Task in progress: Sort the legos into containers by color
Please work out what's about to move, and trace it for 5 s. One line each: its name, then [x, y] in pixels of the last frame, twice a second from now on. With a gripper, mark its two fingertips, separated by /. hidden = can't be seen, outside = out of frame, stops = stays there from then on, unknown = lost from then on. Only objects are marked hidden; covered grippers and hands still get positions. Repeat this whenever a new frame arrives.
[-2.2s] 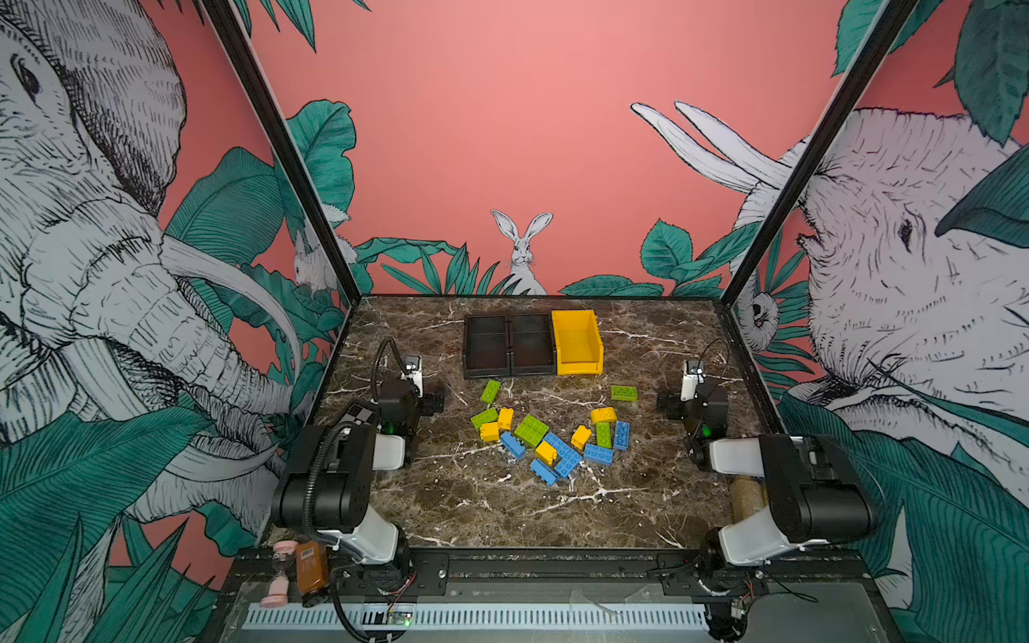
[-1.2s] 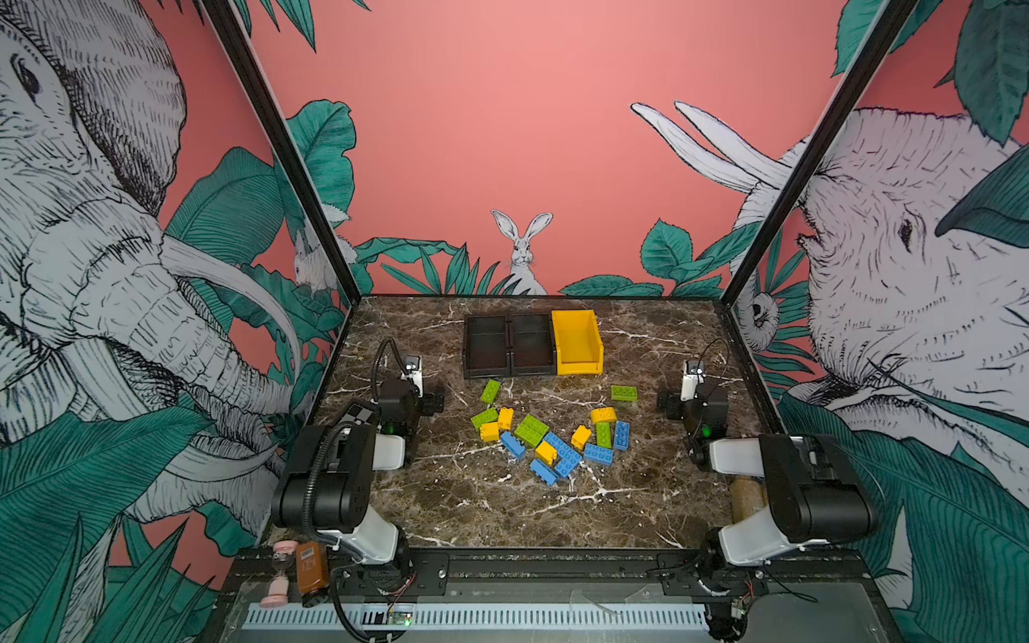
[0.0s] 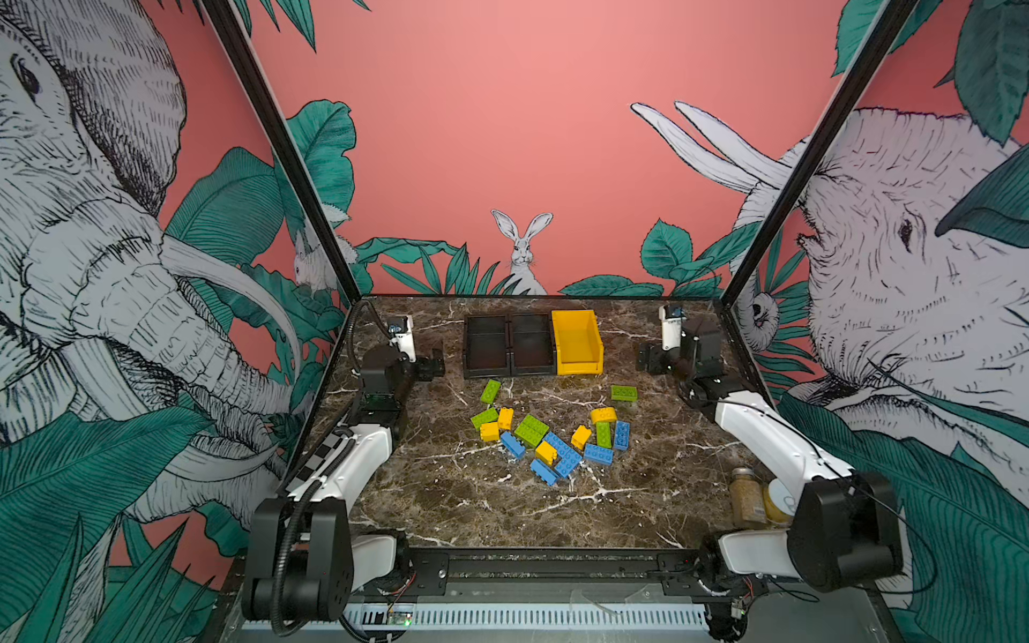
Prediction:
green lego brick: [624, 392] hidden hidden hidden hidden hidden hidden hidden hidden [576, 344] [576, 344]
robot's left gripper: [402, 343]/[441, 343] [425, 383]/[463, 385] stops
robot's right gripper: [636, 343]/[671, 342] [604, 394]/[639, 391] [609, 392]/[642, 394] [612, 389]/[634, 391] [615, 390]/[636, 391] [596, 340]/[617, 340] [565, 330]/[584, 329] [561, 330]/[585, 328] [579, 355]/[607, 352] [597, 412]/[626, 407] [591, 425]/[618, 418]

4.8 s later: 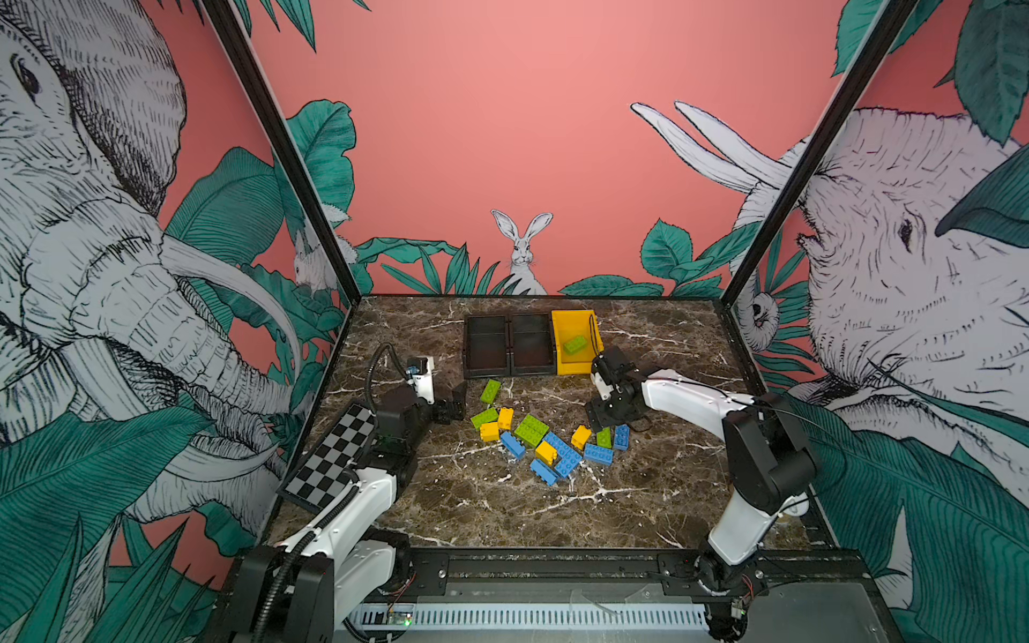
yellow lego brick: hidden hidden [593, 415] hidden [592, 415] [588, 413] [582, 397] hidden hidden [527, 346] [527, 346]
robot's right gripper: [591, 423]/[619, 416] [588, 421]/[614, 416] [566, 391]/[590, 388] [582, 418]/[607, 418] [568, 409]/[589, 409] [569, 410]/[584, 408] [569, 398]/[578, 396] [534, 326]/[543, 325] [521, 332]/[529, 331] [521, 339]/[539, 334] [574, 404]/[598, 396]

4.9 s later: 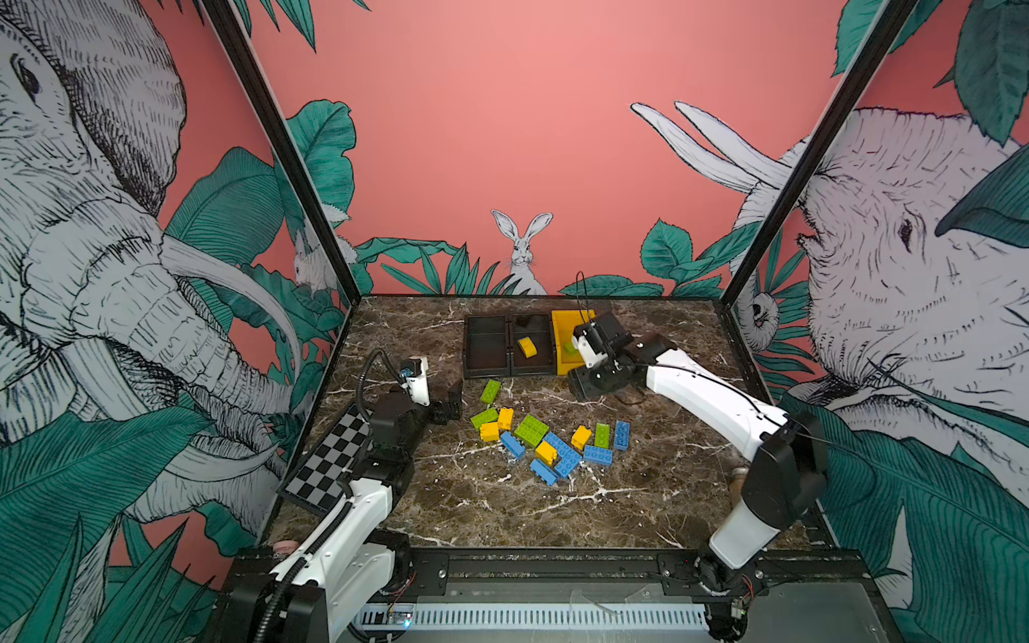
yellow lego brick: [580, 437] hidden hidden hidden hidden hidden hidden [532, 350] [532, 360] stops
robot's right gripper: [568, 388]/[593, 381] [572, 447]/[592, 429] [578, 443]/[594, 426] [574, 442]/[588, 427] [577, 440]/[587, 430] [562, 390]/[574, 383] [527, 349]/[539, 345] [517, 336]/[533, 332] [544, 358]/[566, 351] [619, 424]/[646, 424] [608, 442]/[632, 443]

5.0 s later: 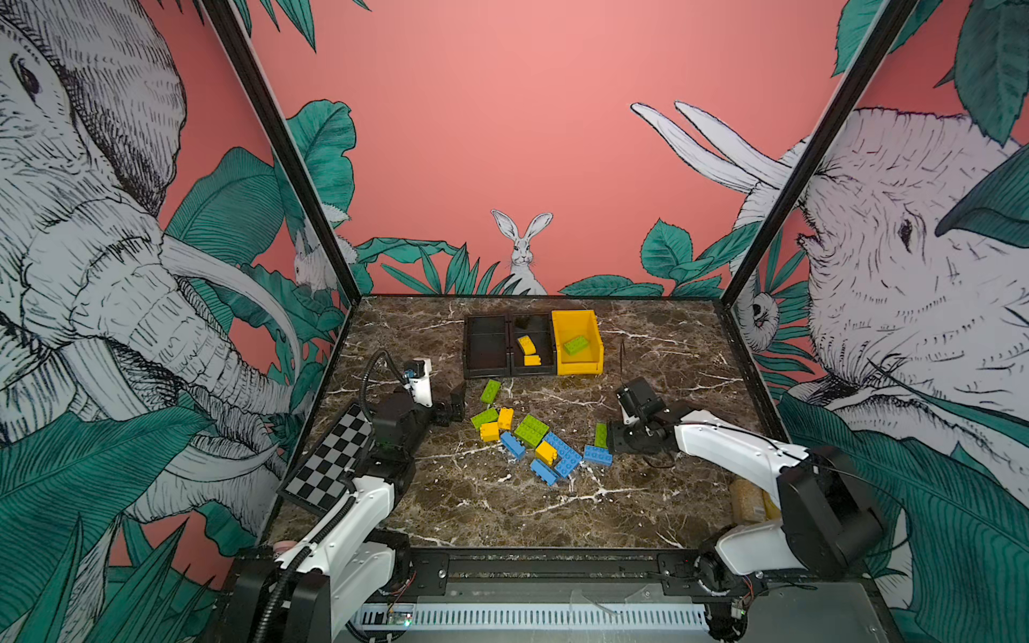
blue lego brick: hidden hidden hidden hidden [558, 367] [522, 349] [479, 328] hidden [494, 352] stops
robot's right gripper: [608, 442]/[632, 443] [612, 445]/[632, 446] [615, 444]/[636, 445] [614, 443]/[628, 443] [595, 410]/[606, 409] [503, 357]/[511, 355] [475, 340]/[483, 338] [473, 345]/[491, 341] [553, 380]/[576, 377] [597, 434]/[620, 435] [587, 436]/[609, 437]

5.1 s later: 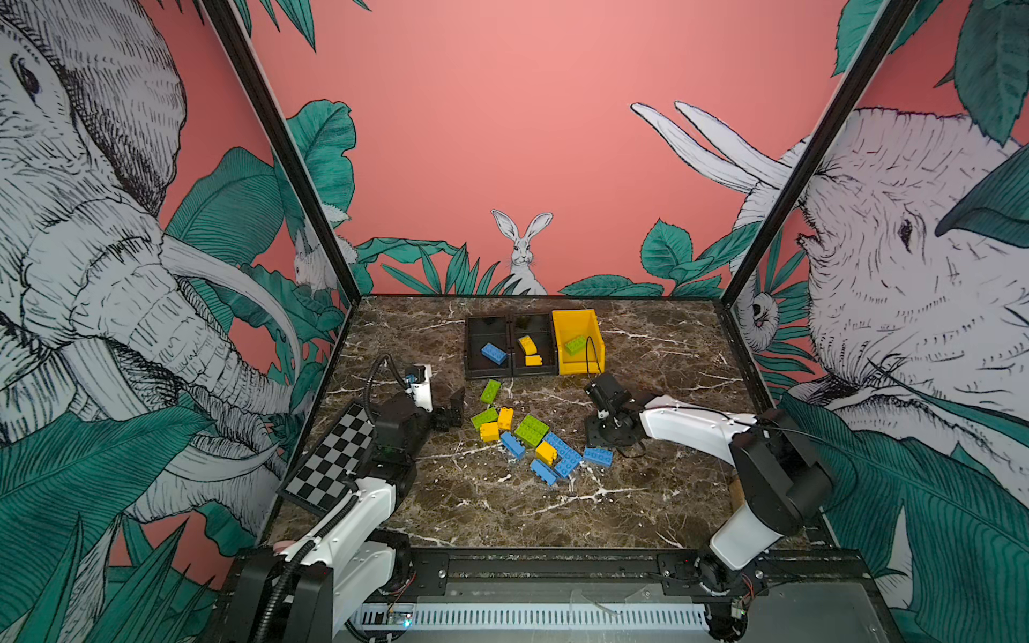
robot's right gripper: [588, 437]/[609, 438] [595, 435]/[605, 435] [597, 385]/[606, 384] [574, 338]/[583, 338] [564, 335]/[577, 334] [571, 352]/[592, 347] [586, 448]/[605, 433] [588, 469]/[606, 452] [587, 462]/[603, 447] [600, 459]/[610, 452] [586, 418]/[595, 415]

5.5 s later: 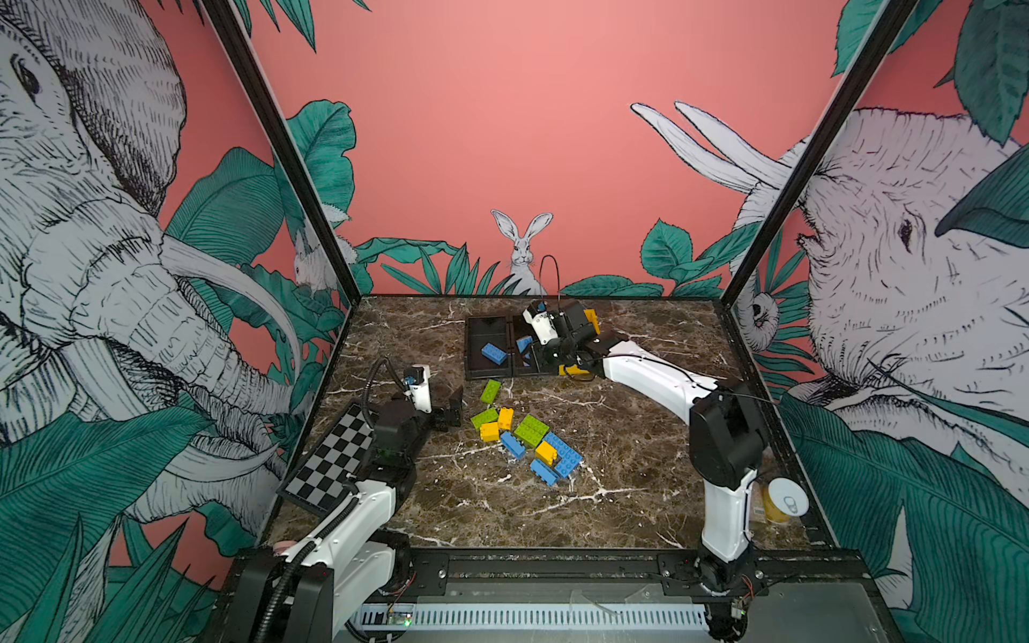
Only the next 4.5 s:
blue lego brick: [526, 344] [496, 336] [482, 335] [479, 355] stops
blue lego brick: [543, 473] [543, 473] [543, 473] [543, 473] [543, 473] [543, 473] hidden hidden hidden [524, 484]
robot's right gripper: [521, 357]/[529, 354] [491, 348]/[499, 344] [476, 340]/[486, 336] [487, 350]/[505, 343] [563, 415]/[586, 405] [549, 451]/[566, 440] [535, 469]/[550, 458] [532, 481]/[548, 470] [521, 491]/[536, 478] [516, 480]/[538, 468]

